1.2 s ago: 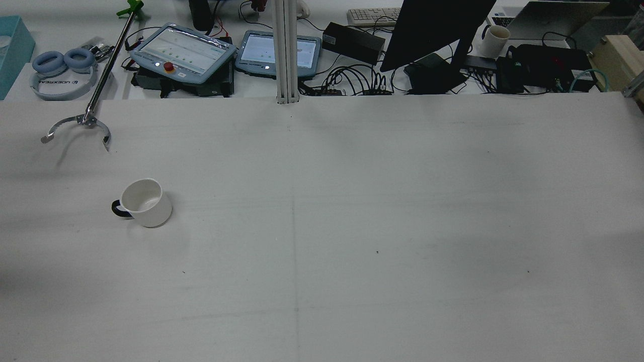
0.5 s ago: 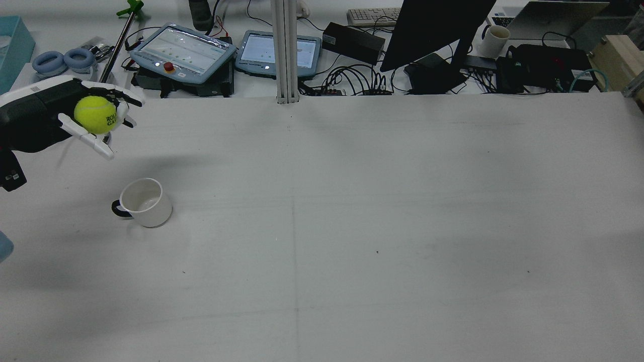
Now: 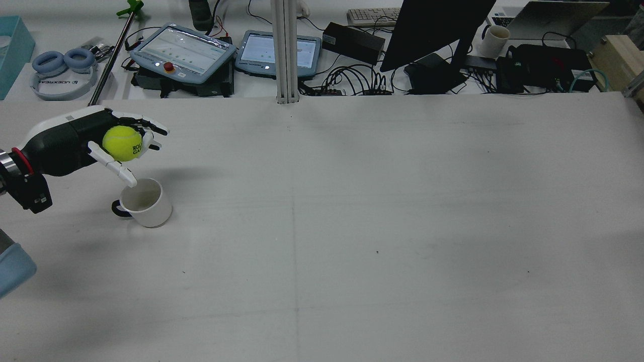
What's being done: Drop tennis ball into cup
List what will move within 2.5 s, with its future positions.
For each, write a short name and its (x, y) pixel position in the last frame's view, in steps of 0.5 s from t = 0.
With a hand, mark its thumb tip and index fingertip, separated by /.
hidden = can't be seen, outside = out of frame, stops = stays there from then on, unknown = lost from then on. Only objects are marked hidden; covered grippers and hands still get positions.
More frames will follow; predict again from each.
yellow tennis ball: (123, 143) (122, 147) (143, 193) (148, 200) stops
robot hand: (134, 184)/(141, 153) (136, 180)/(143, 150) (134, 179)/(158, 108) (101, 134)/(147, 88) outside outside

